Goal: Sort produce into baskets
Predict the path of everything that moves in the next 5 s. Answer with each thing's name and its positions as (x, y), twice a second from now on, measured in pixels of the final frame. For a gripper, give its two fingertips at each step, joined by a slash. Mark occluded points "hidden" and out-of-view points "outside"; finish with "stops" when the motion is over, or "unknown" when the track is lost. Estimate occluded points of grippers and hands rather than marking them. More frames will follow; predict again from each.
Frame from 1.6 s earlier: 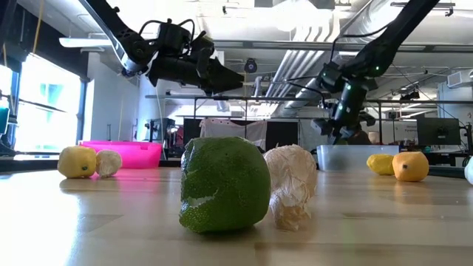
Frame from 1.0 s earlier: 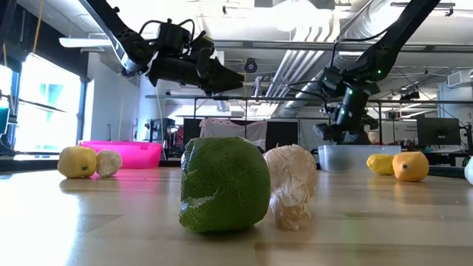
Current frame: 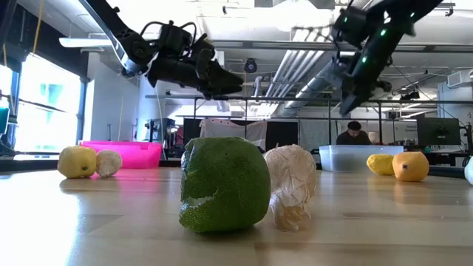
green lime: hidden hidden hidden hidden hidden hidden hidden (445, 105) (382, 107) (371, 121) (363, 135)
robot's left gripper: (242, 89)/(243, 83) (243, 91)/(243, 85) (249, 84)/(249, 84) (255, 79)/(255, 79) (258, 78)/(258, 77) (261, 77)/(261, 77) (261, 71)/(261, 71) (262, 64)/(262, 64) (262, 65)/(262, 65) (262, 68)/(262, 68) (260, 76)/(260, 76)
robot's right gripper: (341, 114)/(343, 114) (364, 103)/(364, 103) outside outside outside outside outside (423, 110)/(433, 111) (371, 110)/(378, 108) (358, 121)/(359, 118) (359, 143)/(358, 140)

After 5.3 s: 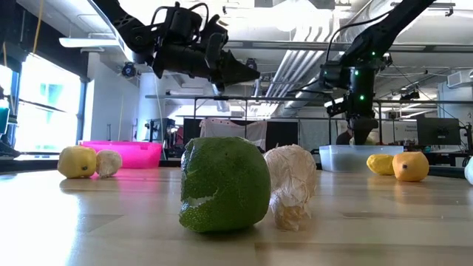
robot's left gripper: (260, 76)/(260, 76) (259, 79)/(259, 79) (258, 86)/(258, 86) (261, 72)/(261, 72) (257, 67)/(257, 67) (248, 59)/(248, 59) (241, 48)/(241, 48) (236, 24)/(235, 23) (214, 5)/outside (223, 31)/outside (249, 44)/outside
robot's right gripper: (358, 148)/(357, 145) (360, 150)/(358, 145) (344, 133)/(344, 131) (305, 114)/(305, 114) (301, 129)/(301, 129) (300, 129)/(300, 129) (297, 124)/(297, 124) (291, 117)/(291, 117) (296, 115)/(296, 115) (307, 120)/(307, 120) (309, 119)/(309, 119)

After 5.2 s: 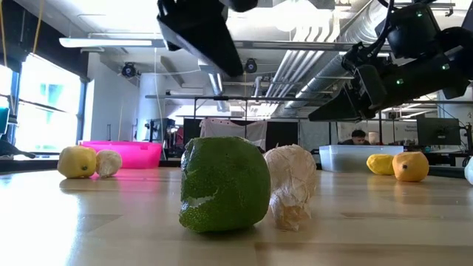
green lime with torn peel: (225, 185) (225, 185) (218, 184) (211, 184) (205, 184) (249, 166) (243, 169) (240, 169) (241, 169) (258, 169) (261, 169)
garlic bulb: (285, 185) (285, 185) (285, 185) (285, 185) (285, 185) (320, 185) (404, 190) (415, 189) (405, 187) (401, 186) (401, 185)
robot's left gripper: (241, 75)/(252, 18) (219, 125)/(232, 90) (225, 149)/(244, 124) (215, 174)/(221, 165) (209, 166)/(205, 165) (256, 110)/(257, 102) (262, 118)/(262, 112) (243, 126)/(225, 125) (258, 138)/(223, 147) (267, 149)/(236, 161) (274, 167)/(240, 180)
robot's right gripper: (309, 120)/(309, 120) (311, 125)/(311, 125) (311, 125)/(311, 125) (312, 126)/(312, 126) (312, 127)/(312, 127) (310, 122)/(310, 122) (310, 122)/(310, 122) (312, 126)/(311, 126) (314, 131)/(314, 131) (316, 135)/(315, 134) (317, 137)/(316, 136)

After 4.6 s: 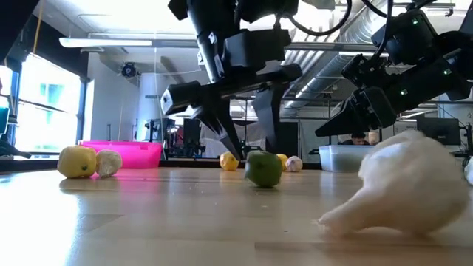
green lime with torn peel: (263, 169) (260, 169) (261, 168) (290, 137) (294, 121) (307, 100) (313, 102) (323, 100) (333, 95) (338, 94) (338, 93)
robot's left gripper: (275, 147)/(243, 160) (273, 167)/(239, 180) (260, 174)/(246, 178) (289, 151)/(283, 148) (287, 120)/(287, 121) (302, 97)/(305, 97) (310, 107)/(313, 107) (320, 104)/(323, 105) (329, 98)/(332, 100) (333, 97)/(336, 98) (331, 96)/(338, 98)
robot's right gripper: (316, 135)/(315, 135) (317, 137)/(316, 136) (318, 137)/(316, 136) (312, 124)/(310, 125) (326, 84)/(328, 83) (349, 87)/(349, 87) (341, 85)/(341, 85) (329, 76)/(339, 91) (330, 85)/(342, 102) (331, 89)/(339, 100) (331, 88)/(339, 98)

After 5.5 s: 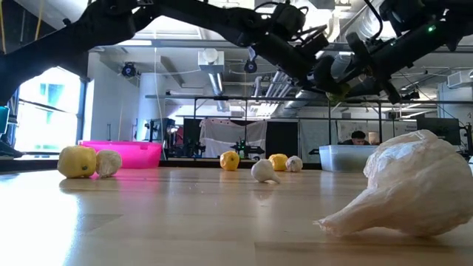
green lime with torn peel: (338, 92) (347, 97) (350, 100) (350, 102) (358, 109) (381, 132) (382, 140) hidden hidden hidden hidden
robot's left gripper: (333, 91)/(342, 90) (343, 97)/(355, 96) (344, 105)/(355, 104) (342, 112)/(356, 110) (340, 118)/(351, 117) (357, 121)/(359, 121) (343, 97)/(343, 97) (305, 79)/(305, 79) (260, 85)/(260, 85) (227, 90)/(227, 90) (222, 81)/(222, 81)
robot's right gripper: (334, 89)/(341, 97) (343, 95)/(351, 103) (345, 99)/(354, 106) (345, 99)/(353, 107) (353, 107)/(363, 113) (374, 131)/(386, 133) (376, 143)/(388, 146) (374, 146)/(392, 150) (371, 144)/(389, 148) (376, 147)/(378, 147) (343, 132)/(343, 132)

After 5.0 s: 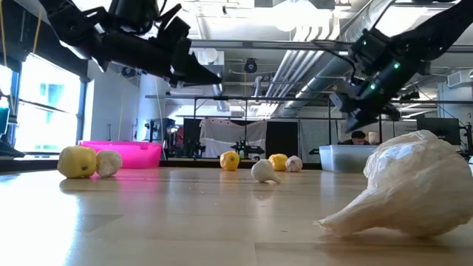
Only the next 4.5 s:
yellow lemon: (279, 163) (279, 163) (279, 163) (279, 163) (279, 163) (279, 163) (281, 162) (283, 162) (263, 147) (242, 133)
robot's left gripper: (222, 81)/(222, 81) (221, 83)/(221, 83) (225, 84)/(225, 84) (226, 82)/(226, 82) (224, 82)/(224, 82) (219, 85)/(219, 85) (216, 87)/(216, 87) (216, 88)/(216, 88) (212, 94)/(212, 94) (208, 109)/(208, 108)
robot's right gripper: (343, 132)/(343, 132) (324, 124)/(324, 124) (321, 123)/(322, 124) (305, 120)/(312, 125) (272, 129)/(285, 132) (272, 142)/(288, 142) (274, 159)/(291, 159) (278, 166)/(292, 165) (281, 164)/(285, 164) (248, 137)/(250, 138)

